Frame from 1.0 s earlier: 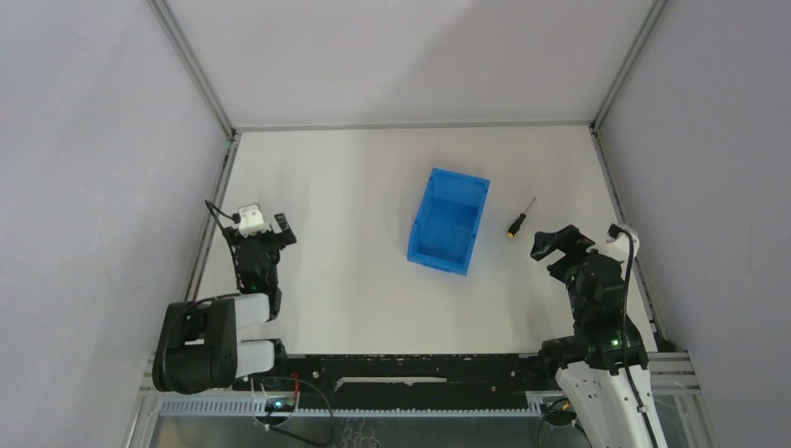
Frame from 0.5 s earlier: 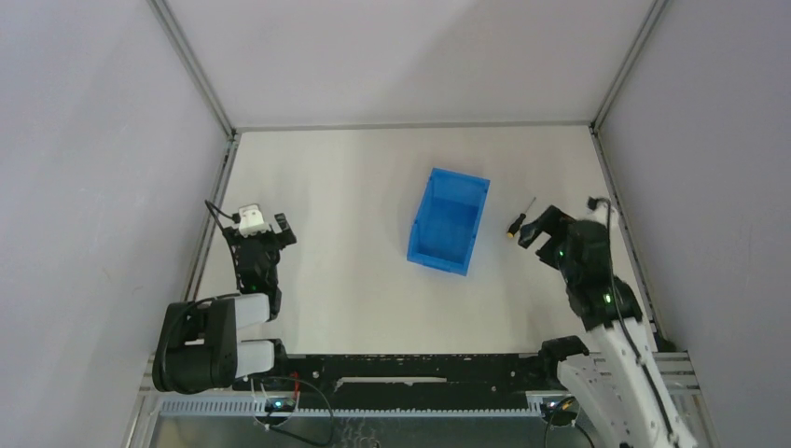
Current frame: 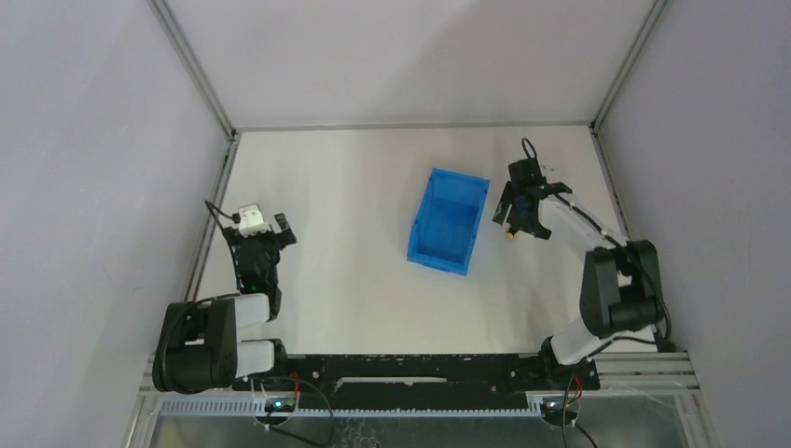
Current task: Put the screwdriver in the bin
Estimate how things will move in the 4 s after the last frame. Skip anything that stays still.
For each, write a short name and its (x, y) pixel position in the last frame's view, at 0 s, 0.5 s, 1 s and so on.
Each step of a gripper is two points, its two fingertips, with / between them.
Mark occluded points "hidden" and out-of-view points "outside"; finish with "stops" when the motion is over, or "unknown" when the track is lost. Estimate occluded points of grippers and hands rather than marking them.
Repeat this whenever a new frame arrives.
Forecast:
black and yellow screwdriver: (520, 219) (520, 219) (511, 203) (500, 186) (457, 207) (444, 236) stops
right gripper: (497, 222)/(529, 233) (501, 217)/(525, 228) (499, 203)/(516, 211) (494, 190)/(505, 193) (452, 210)/(462, 212) (437, 236)/(449, 238) (433, 226)/(459, 232) (475, 204)/(501, 215) (536, 209)/(560, 224)

